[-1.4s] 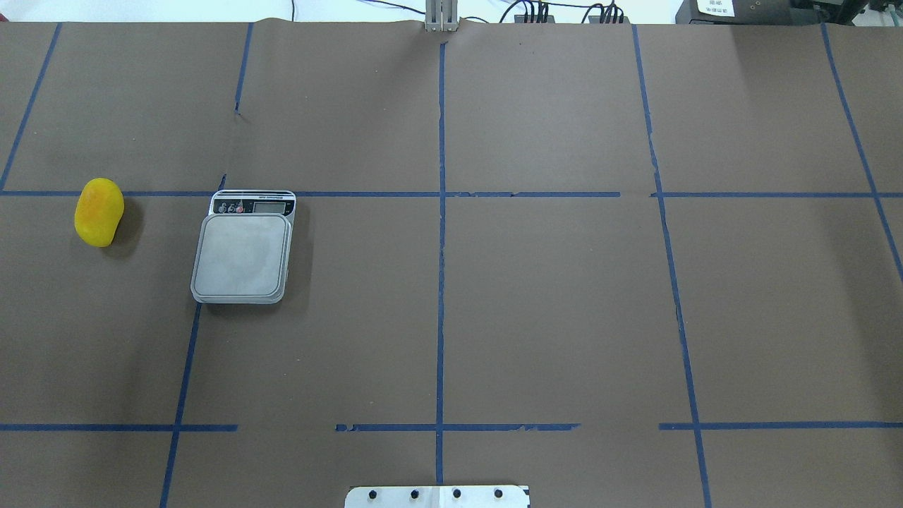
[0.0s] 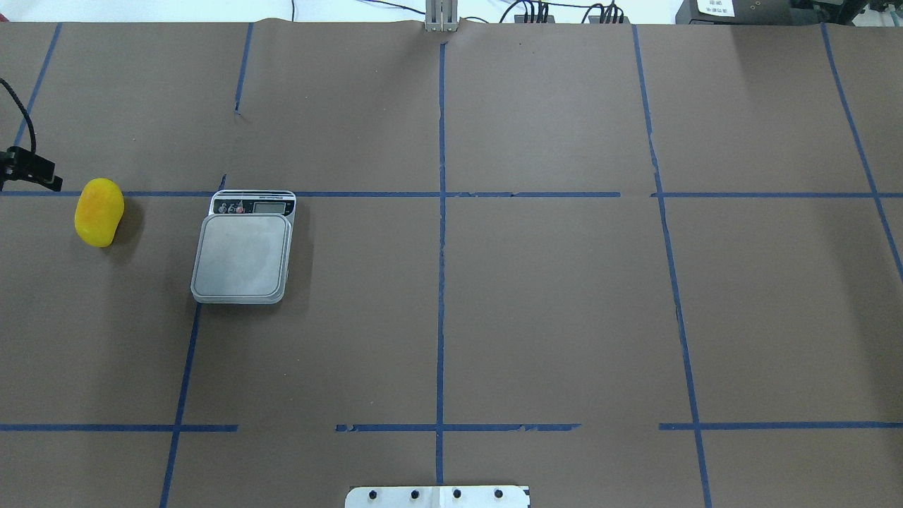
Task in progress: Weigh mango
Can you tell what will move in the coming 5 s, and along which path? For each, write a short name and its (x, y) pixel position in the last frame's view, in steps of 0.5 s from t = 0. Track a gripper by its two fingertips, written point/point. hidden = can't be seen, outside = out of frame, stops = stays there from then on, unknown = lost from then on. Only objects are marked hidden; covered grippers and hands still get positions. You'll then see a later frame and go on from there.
yellow mango: (99, 212) (99, 212) (99, 212) (97, 212) (113, 213) (149, 216) (186, 219) (214, 227) (227, 238) stops
black robot gripper: (59, 190)/(62, 179) (100, 202)/(102, 191) (117, 215)/(120, 203) (118, 222)/(121, 210) (134, 224)/(137, 211) (172, 226)/(175, 212) (210, 228)/(212, 213) (238, 235)/(241, 220) (252, 243)/(254, 227) (192, 199)/(196, 186) (38, 180)/(42, 169)

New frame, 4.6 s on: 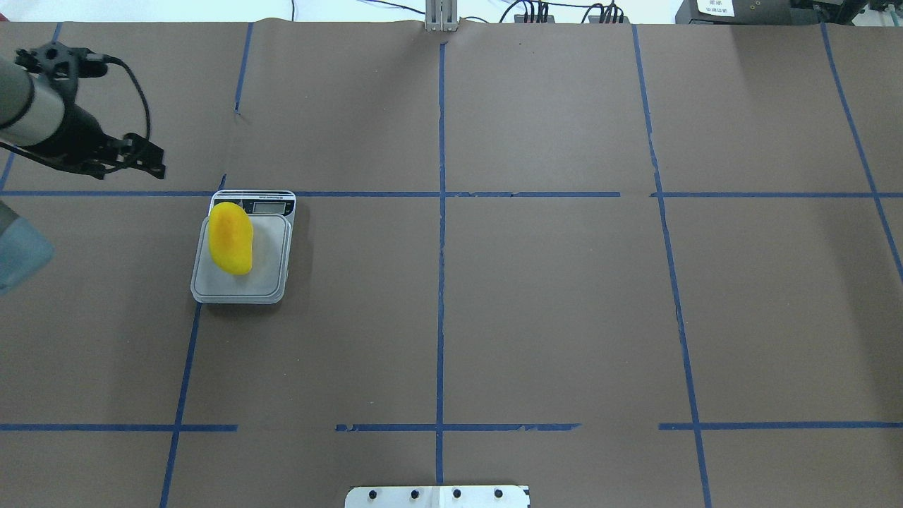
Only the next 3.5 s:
black robot gripper: (161, 178)/(165, 167) (23, 181)/(27, 169) outside outside outside outside outside outside

